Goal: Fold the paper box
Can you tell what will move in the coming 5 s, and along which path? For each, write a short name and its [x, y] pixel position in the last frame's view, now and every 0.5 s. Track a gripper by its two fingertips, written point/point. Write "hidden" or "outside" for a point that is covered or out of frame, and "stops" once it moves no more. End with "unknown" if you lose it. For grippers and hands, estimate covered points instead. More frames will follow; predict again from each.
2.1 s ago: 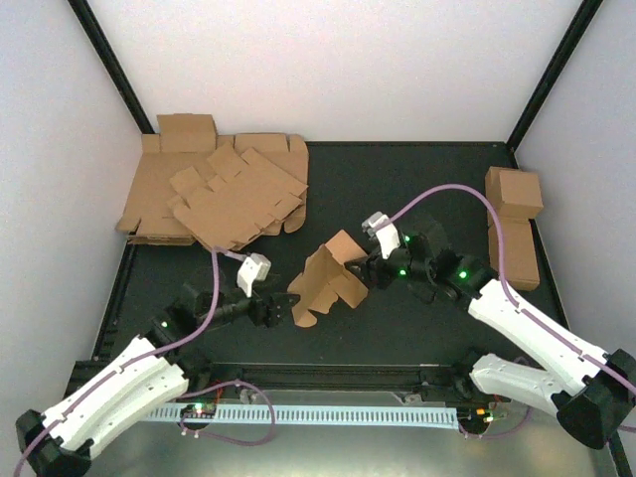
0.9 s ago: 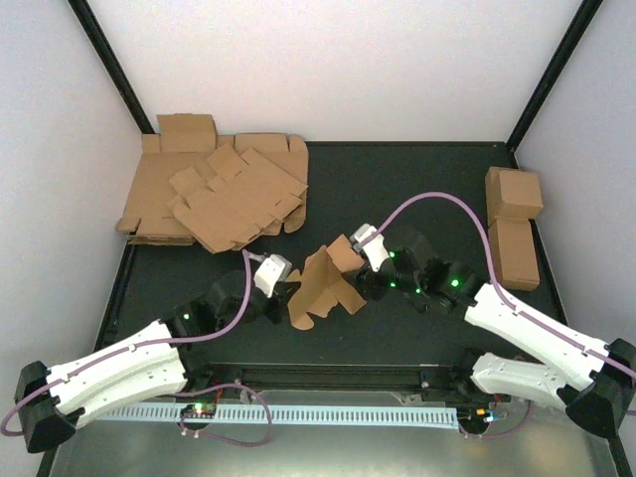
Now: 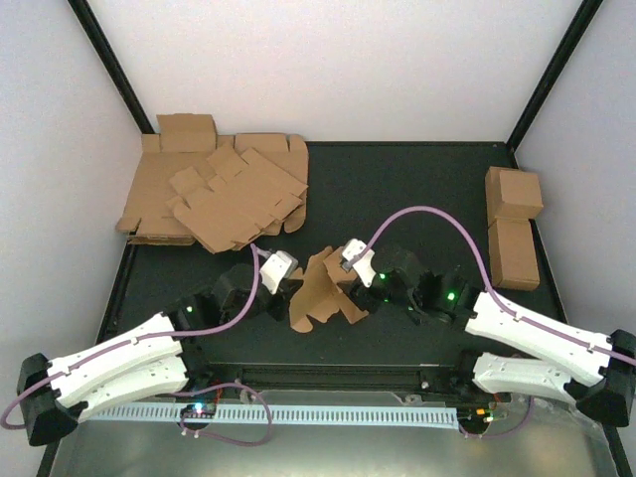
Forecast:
brown cardboard box: [326, 288] [321, 290] [318, 290] [317, 291] [313, 295] [309, 299] [306, 302] stops
left gripper: [303, 281]/[300, 287] [302, 276]/[298, 283] [301, 273]/[297, 280] [305, 271]/[300, 278] [309, 269]/[305, 276] [317, 267]/[315, 272] [326, 263]/[324, 269] [327, 263]/[327, 269] [324, 270]/[323, 275] [320, 280]/[319, 286] [314, 273]/[313, 278]
right gripper: [338, 284]/[345, 292] [341, 288]/[348, 296] [347, 284]/[353, 293] [345, 281]/[351, 290] [338, 281]/[344, 290] [334, 284]/[340, 294] [333, 294]/[339, 304] [340, 296]/[344, 307] [338, 296]/[342, 307] [335, 297]/[339, 308] [332, 299]/[337, 310]

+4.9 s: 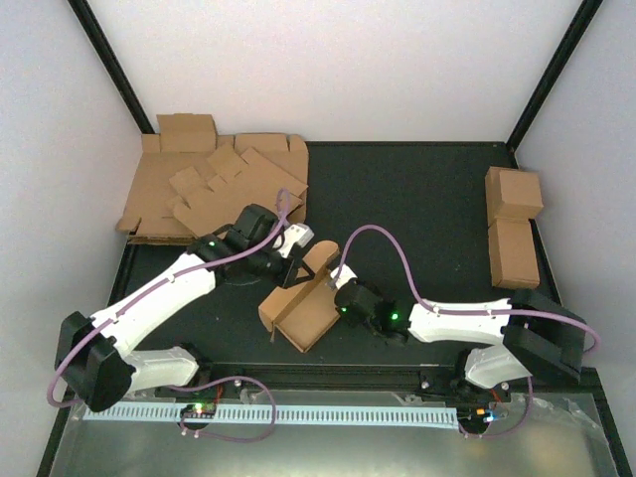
brown cardboard box: [303, 298] [303, 302] [301, 302] [310, 307] [317, 311] [319, 314] [320, 315] [321, 316] [323, 317] stops
left gripper: [314, 273]/[313, 278] [313, 273]/[312, 278] [312, 272]/[311, 277] [314, 267]/[312, 274] [306, 253]/[303, 260] [309, 269]/[304, 276] [317, 273]/[312, 280] [326, 276]/[320, 284] [333, 279]/[327, 287] [335, 274]/[329, 282] [337, 274]/[331, 283]
right gripper: [333, 299]/[338, 310] [329, 301]/[335, 312] [325, 299]/[331, 310] [327, 300]/[333, 310] [341, 306]/[347, 318] [361, 325]/[369, 344] [361, 323]/[368, 342] [361, 321]/[367, 340] [362, 319]/[367, 339] [369, 317]/[374, 339] [369, 314]/[373, 334]

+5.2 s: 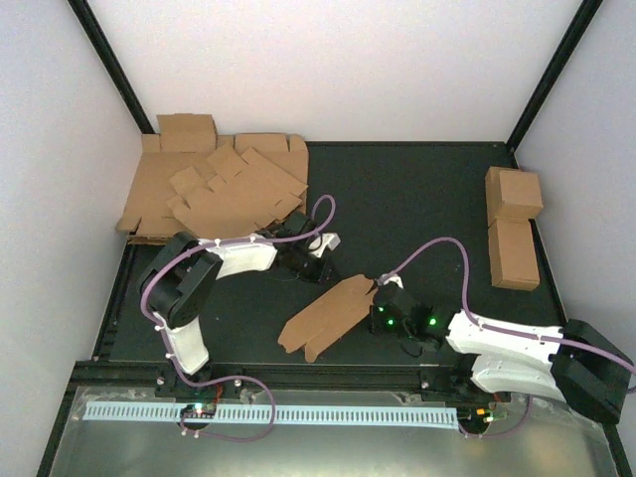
brown cardboard box: [328, 317] [323, 312] [315, 303] [307, 300] [301, 294] [300, 293] [300, 292] [307, 292] [313, 293] stops
left gripper: [338, 274]/[332, 283] [340, 268]/[334, 277] [343, 254]/[338, 264] [315, 253]/[307, 270] [293, 268]/[282, 291] [306, 281]/[293, 300] [306, 277]/[292, 297] [304, 274]/[286, 295] stops
right gripper: [369, 312]/[372, 332] [365, 309]/[369, 329] [364, 301]/[368, 323] [344, 289]/[351, 306] [326, 277]/[334, 290] [321, 273]/[329, 286] [321, 269]/[330, 283] [337, 274]/[345, 287] [348, 277]/[354, 291] [346, 270]/[348, 287] [344, 263]/[342, 282]

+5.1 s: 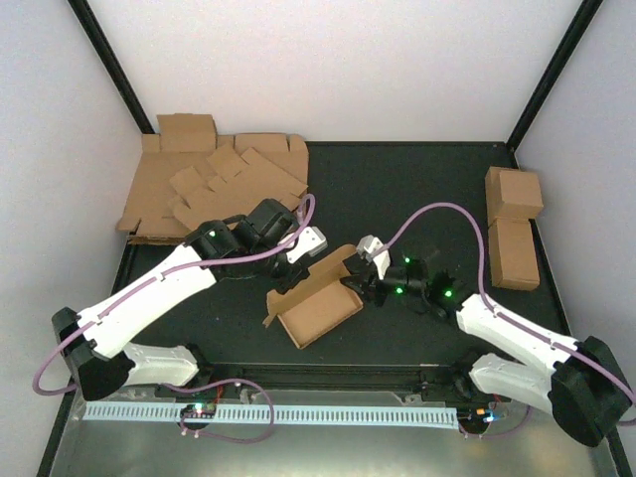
brown cardboard box: [315, 298] [316, 297] [321, 273] [330, 236] [330, 238] [327, 251] [326, 257] [325, 258] [324, 256] [321, 248] [320, 245]
left gripper: [308, 273]/[284, 292] [315, 270]/[292, 288] [302, 263]/[286, 280] [278, 253]/[275, 271] [291, 238]/[288, 252] [304, 229]/[299, 238] [307, 228]/[302, 237] [307, 227]/[302, 235] [302, 226]/[297, 235] [296, 229]/[292, 238] [296, 228]/[291, 238]
right gripper: [344, 261]/[341, 281] [347, 258]/[347, 272] [354, 253]/[356, 266] [365, 248]/[367, 260] [365, 247]/[366, 258] [367, 253]/[365, 262] [367, 255]/[365, 264] [366, 254]/[365, 263] [364, 249]/[363, 259] [361, 237]/[360, 248] [360, 234]/[359, 245]

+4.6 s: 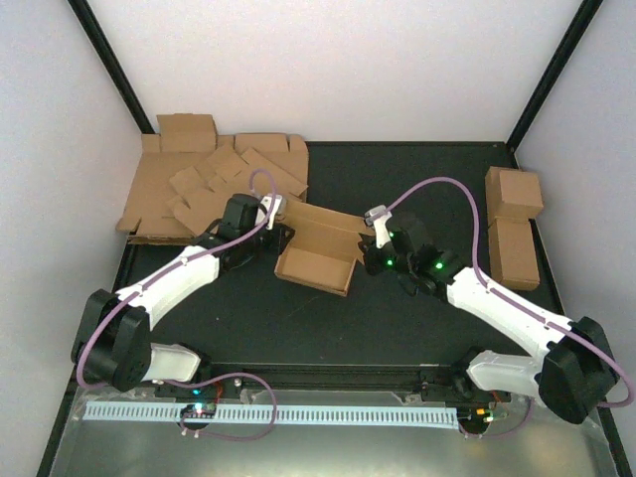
brown cardboard box: [320, 246] [320, 244] [320, 244] [320, 243] [327, 243] [330, 248] [332, 251] [333, 252] [335, 253] [337, 256] [341, 260]
left gripper: [294, 230]/[290, 238] [296, 228]/[291, 238] [290, 226]/[286, 236] [287, 227]/[284, 238] [295, 244]/[294, 257] [299, 252]/[298, 264] [304, 258]/[303, 269] [308, 263]/[308, 275] stops
right gripper: [360, 235]/[359, 245] [360, 234]/[359, 244] [360, 234]/[359, 244] [360, 231]/[359, 242] [357, 239]/[356, 252] [356, 247]/[354, 259] [357, 253]/[355, 265] [358, 255]/[358, 267] [357, 244]/[360, 259] [353, 217]/[357, 235] [345, 214]/[350, 232]

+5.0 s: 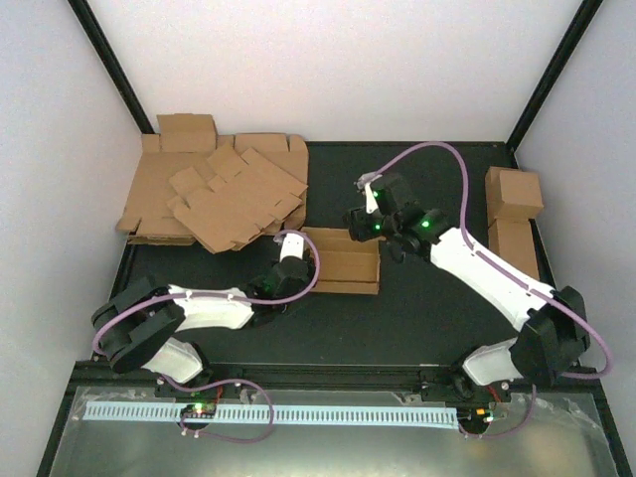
brown cardboard box: [342, 260] [346, 278] [348, 282] [345, 282] [344, 284] stops
left gripper: [313, 261]/[311, 274] [319, 271]/[316, 283] [317, 272]/[314, 284] [317, 278]/[311, 300] [300, 276]/[293, 297] [296, 261]/[293, 276] [300, 254]/[298, 266] [310, 254]/[306, 264] [317, 254]/[309, 264] [320, 256]/[311, 265] [325, 258]/[321, 265]
right gripper: [344, 215]/[350, 233] [351, 253]/[358, 269] [352, 264]/[360, 277] [352, 272]/[361, 285] [352, 277]/[362, 289] [353, 278]/[363, 290] [355, 277]/[365, 289] [358, 274]/[367, 287] [374, 261]/[379, 276] [374, 271]/[383, 293] [369, 279]/[379, 302]

